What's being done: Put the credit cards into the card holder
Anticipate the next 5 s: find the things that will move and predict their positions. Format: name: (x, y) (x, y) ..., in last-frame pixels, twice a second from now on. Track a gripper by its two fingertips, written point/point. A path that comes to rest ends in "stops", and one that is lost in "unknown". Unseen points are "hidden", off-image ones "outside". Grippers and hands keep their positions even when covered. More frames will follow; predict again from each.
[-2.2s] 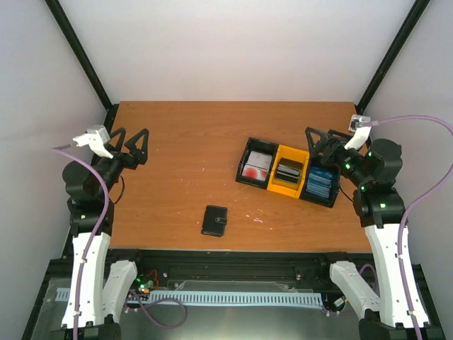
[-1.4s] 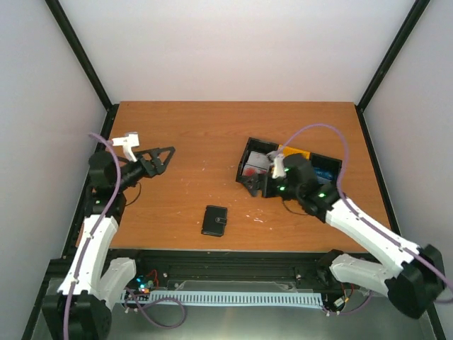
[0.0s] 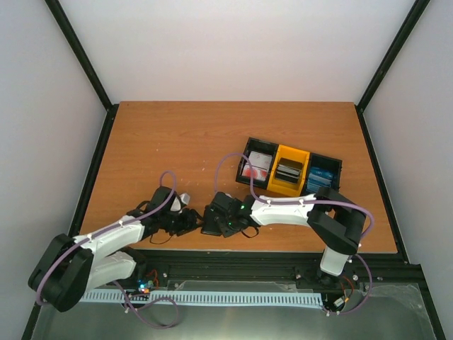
black card holder wallet: (214, 220) (212, 210) (211, 208) (211, 208) (211, 207) (213, 207) (215, 207) (218, 205) (217, 204) (216, 207) (216, 209)
robot's left gripper: (196, 227)/(206, 223) (202, 219)/(208, 216) (199, 213)/(206, 208) (201, 211)/(206, 207) (201, 211)/(205, 208) (201, 211)/(205, 208) (201, 211)/(205, 208) (199, 210)/(207, 204) (198, 213)/(207, 205) (198, 214)/(209, 202) (208, 214)/(213, 209)
robot's right gripper: (226, 227)/(230, 225) (222, 212)/(227, 210) (216, 203)/(227, 198) (209, 207)/(219, 202) (211, 204)/(217, 202) (214, 201)/(214, 201) (219, 201)/(219, 201) (222, 199)/(223, 199) (220, 199)/(221, 199) stops

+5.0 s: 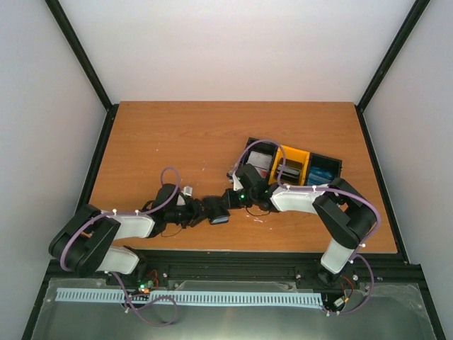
robot's left gripper: (208, 214)/(213, 209) (212, 209)/(212, 208) (210, 209)/(211, 208) (205, 208)/(210, 205) (205, 209)/(209, 206) (205, 209)/(209, 206) (204, 208)/(210, 205) (194, 204)/(210, 196) (204, 204)/(219, 198) (207, 205)/(217, 202) (210, 203)/(215, 202)
robot's right gripper: (219, 202)/(219, 202) (222, 201)/(222, 201) (237, 196)/(240, 196) (226, 201)/(240, 199) (214, 200)/(230, 196) (229, 199)/(239, 197) (229, 204)/(231, 203) (227, 197)/(227, 197) (227, 197)/(227, 197) (227, 195)/(228, 195) (234, 198)/(235, 198)

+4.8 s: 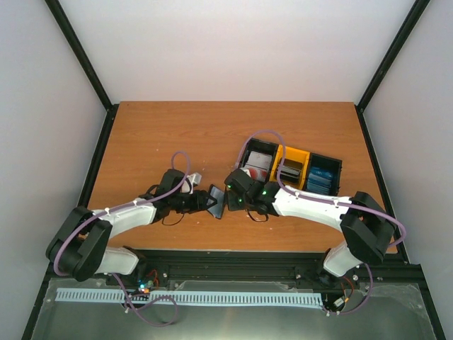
black card holder wallet: (217, 202) (221, 202) (226, 203) (230, 203) (230, 203) (230, 203) (229, 204) stops
robot's left gripper: (208, 204)/(216, 201) (212, 203)/(213, 203) (212, 203)/(214, 202) (214, 202)/(216, 201) (215, 203)/(216, 203) (214, 203)/(215, 203) (213, 203)/(214, 203) (206, 205)/(210, 204) stops
robot's right gripper: (233, 197)/(233, 197) (238, 197)/(241, 197) (223, 190)/(239, 188) (220, 197)/(235, 197) (226, 201)/(239, 201) (243, 198)/(257, 198) (230, 193)/(237, 192) (226, 204)/(237, 203) (227, 204)/(234, 203) (222, 204)/(229, 204) (217, 204)/(224, 204)

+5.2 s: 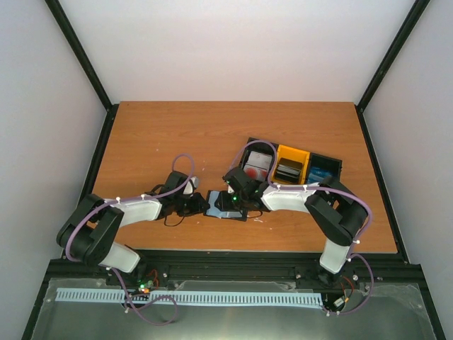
robot's left gripper: (206, 207)/(209, 206) (205, 206)/(209, 205) (200, 189)/(209, 187) (198, 179)/(210, 178) (195, 172)/(209, 173) stops
robot's right gripper: (215, 204)/(221, 204) (221, 202)/(229, 202) (252, 169)/(265, 167) (280, 163)/(292, 158) (284, 167)/(292, 160) (288, 167)/(294, 161) (286, 165)/(294, 159) (283, 167)/(291, 161) (286, 165)/(294, 159) (288, 164)/(296, 159) (292, 157)/(297, 154)

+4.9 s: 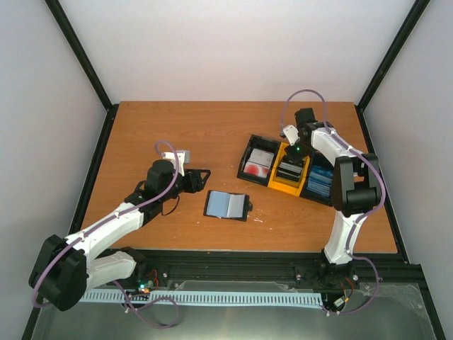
robot's left gripper: (195, 171)/(209, 171) (195, 171)/(209, 171) (195, 171)/(209, 172) (205, 174)/(218, 176) (221, 167)/(232, 168) (220, 164)/(232, 162) (219, 168)/(231, 166) stops
robot's right gripper: (291, 158)/(296, 155) (295, 158)/(298, 155) (293, 161)/(299, 157) (296, 155)/(297, 154) (292, 157)/(296, 155) (285, 162)/(293, 158) (283, 162)/(292, 158) (281, 165)/(292, 159) (282, 162)/(293, 157) stops

